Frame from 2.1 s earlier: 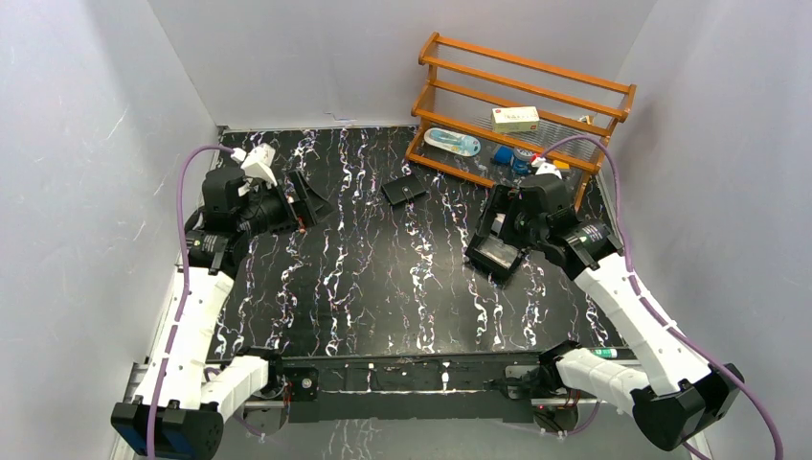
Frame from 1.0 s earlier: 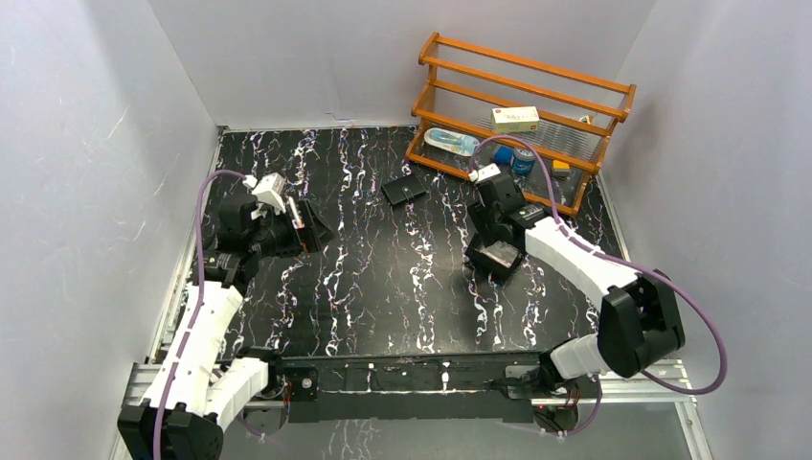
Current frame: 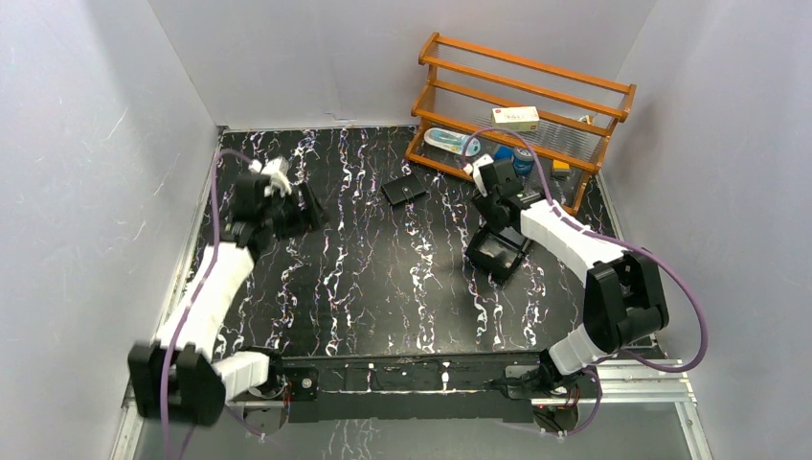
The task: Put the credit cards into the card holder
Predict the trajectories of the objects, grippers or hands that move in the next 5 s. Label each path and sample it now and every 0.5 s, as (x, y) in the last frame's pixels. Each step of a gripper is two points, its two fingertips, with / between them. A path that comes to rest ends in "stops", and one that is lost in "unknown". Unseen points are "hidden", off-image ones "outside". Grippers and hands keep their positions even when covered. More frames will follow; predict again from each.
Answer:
black card holder with blue sleeves: (403, 191) (403, 191) (403, 191) (402, 192) (399, 194) (406, 237) (421, 278) (414, 277) (419, 287) (423, 291) (428, 295)
robot's left gripper: (307, 225)/(330, 219) (362, 191)/(377, 186) (378, 190)/(387, 185) (382, 191)/(388, 187) (376, 203)/(382, 199) (365, 219)/(373, 214) (383, 260)/(395, 257) (382, 275)/(394, 271) (391, 281)/(403, 278) (395, 281)/(410, 279) (405, 285)/(419, 283)
robot's right gripper: (502, 221)/(522, 207) (465, 190)/(485, 189) (426, 194)/(442, 193) (401, 187)/(416, 182) (401, 189)/(401, 189) (408, 233)/(408, 233) (413, 245)/(413, 245) (411, 249)/(411, 249) (432, 286)/(432, 286) (445, 296)/(445, 296) (449, 295)/(449, 295)

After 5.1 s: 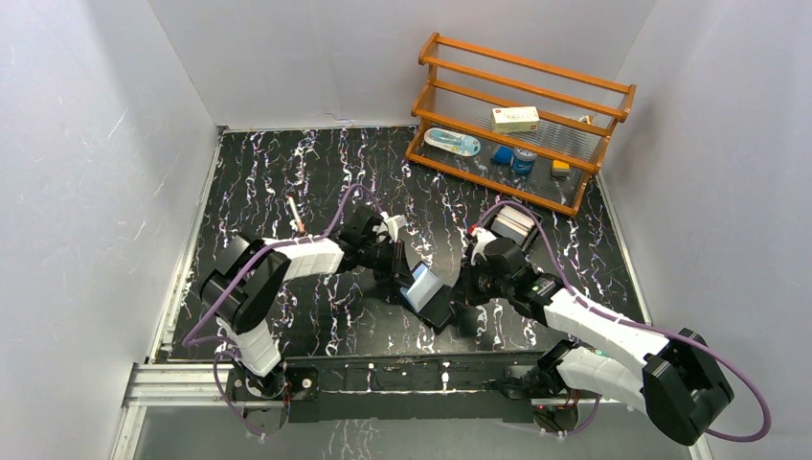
black card holder with blue sleeves: (429, 296) (412, 283) (398, 279) (392, 282) stops
robot's left gripper: (415, 287)/(416, 287) (392, 265)/(392, 265) (376, 268)/(376, 268) (376, 272)/(376, 272) (380, 274)/(380, 274) (378, 295)/(382, 293) (372, 292)/(372, 292) (376, 286)/(376, 286) stops
robot's right gripper: (449, 295)/(450, 294) (426, 270)/(444, 272) (396, 256)/(408, 259) (385, 260)/(391, 262) (412, 281)/(417, 281) (419, 281)/(424, 282) (419, 281)/(424, 282) (413, 271)/(423, 269) (460, 221)/(474, 215) (501, 220)/(518, 206) (503, 232)/(517, 215)

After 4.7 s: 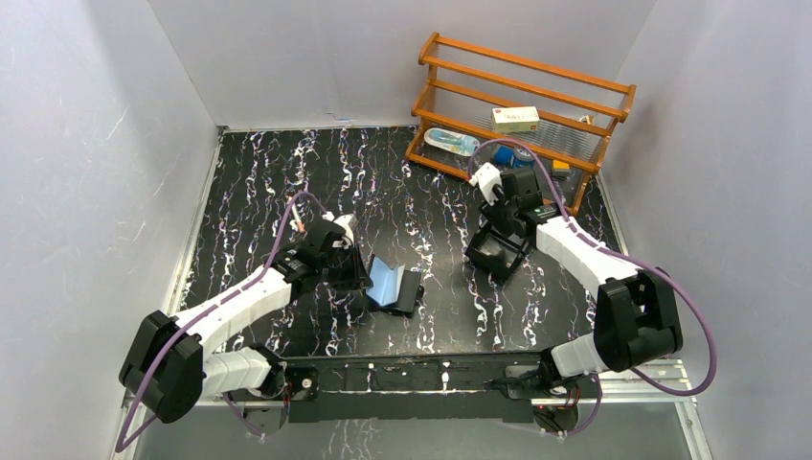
black tray of cards: (502, 244) (502, 244) (502, 244) (502, 244) (504, 242) (505, 241) (505, 241) (500, 232) (501, 231) (503, 228) (506, 225)
robot's left gripper: (371, 284)/(371, 284) (372, 283)/(372, 283) (372, 283)/(372, 283) (372, 282)/(372, 282) (372, 282)/(372, 282) (372, 282)/(372, 282) (373, 282)/(373, 282) (374, 280)/(374, 280) (379, 276)/(379, 276) (384, 273)/(384, 273) (385, 277)/(385, 277)
robot's right gripper: (503, 223)/(519, 208) (503, 231)/(518, 214) (504, 231)/(517, 213) (507, 232)/(518, 217) (511, 227)/(518, 218) (513, 223)/(517, 218) (511, 220)/(512, 219) (500, 210)/(500, 210) (478, 215)/(478, 215) (429, 227)/(429, 227) (402, 250)/(402, 250)

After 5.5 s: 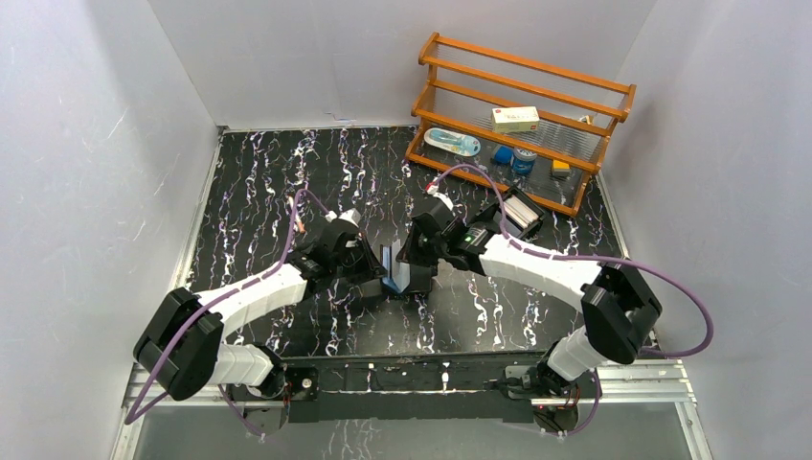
black card holder with blue sleeves: (405, 274) (403, 277) (398, 285) (398, 286) stops
grey credit card with black stripe: (398, 258) (410, 269) (419, 279) (420, 281) (414, 282) (411, 283) (411, 286) (411, 288) stops
robot's left gripper: (386, 273)/(386, 273) (382, 281)/(382, 281) (374, 293)/(375, 292) (369, 300)/(371, 299) (371, 305)/(371, 305) stops
robot's right gripper: (399, 257)/(399, 257) (411, 263)/(411, 263) (421, 276)/(421, 276) (424, 278)/(424, 278) (418, 280)/(418, 280) (415, 279)/(415, 279) (415, 283)/(415, 283) (413, 285)/(413, 285) (412, 287)/(412, 287) stops

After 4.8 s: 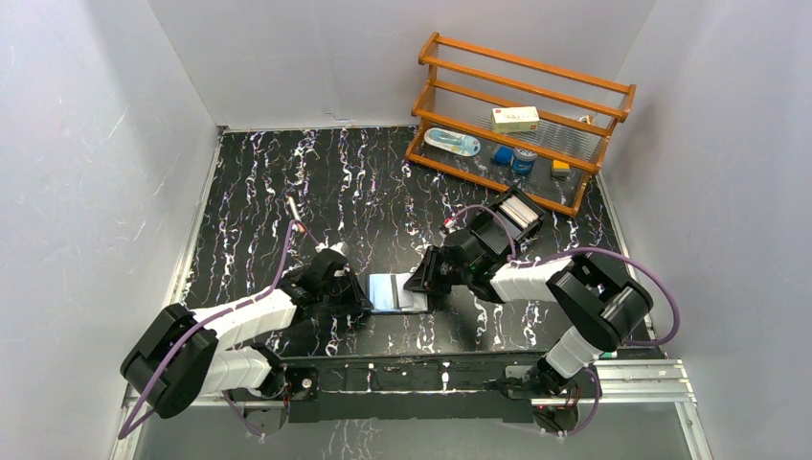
grey credit card with black stripe: (407, 291) (402, 292) (398, 292) (393, 293) (394, 289) (395, 280) (395, 279) (396, 285) (398, 288) (401, 289) hidden
robot's left gripper: (372, 307)/(372, 307) (373, 308)/(373, 308) (373, 309)/(373, 309) (372, 309)/(373, 309) (372, 308)/(372, 308) (378, 285)/(378, 285) (377, 289)/(377, 289) (380, 292)/(381, 292) stops
robot's right gripper: (406, 285)/(412, 287) (400, 291)/(407, 292) (393, 292)/(400, 293) (391, 293)/(393, 294) (391, 291)/(395, 293) (396, 286)/(407, 287) (398, 287)/(406, 288) stops

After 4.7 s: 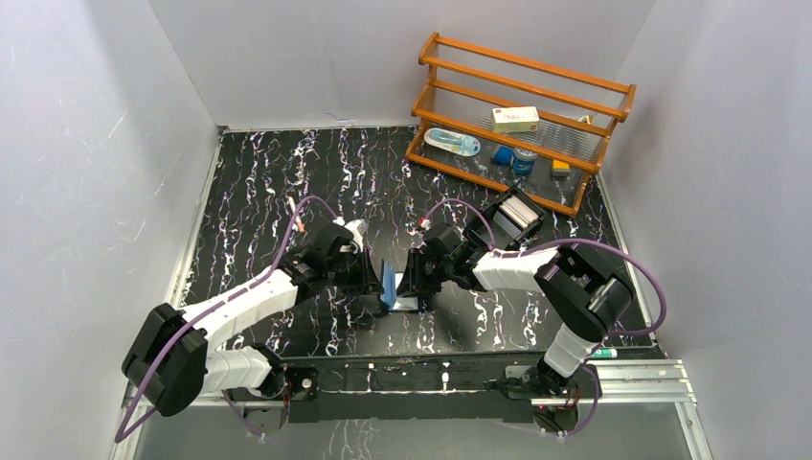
robot's right gripper: (396, 293)/(404, 294) (396, 292)/(403, 293) (396, 293)/(404, 293) (396, 292)/(404, 293) (391, 290)/(398, 290) (391, 291)/(398, 292) (392, 291)/(399, 291) (392, 291)/(399, 291) (395, 291)/(406, 292) (388, 267)/(401, 267) (388, 264)/(400, 264)

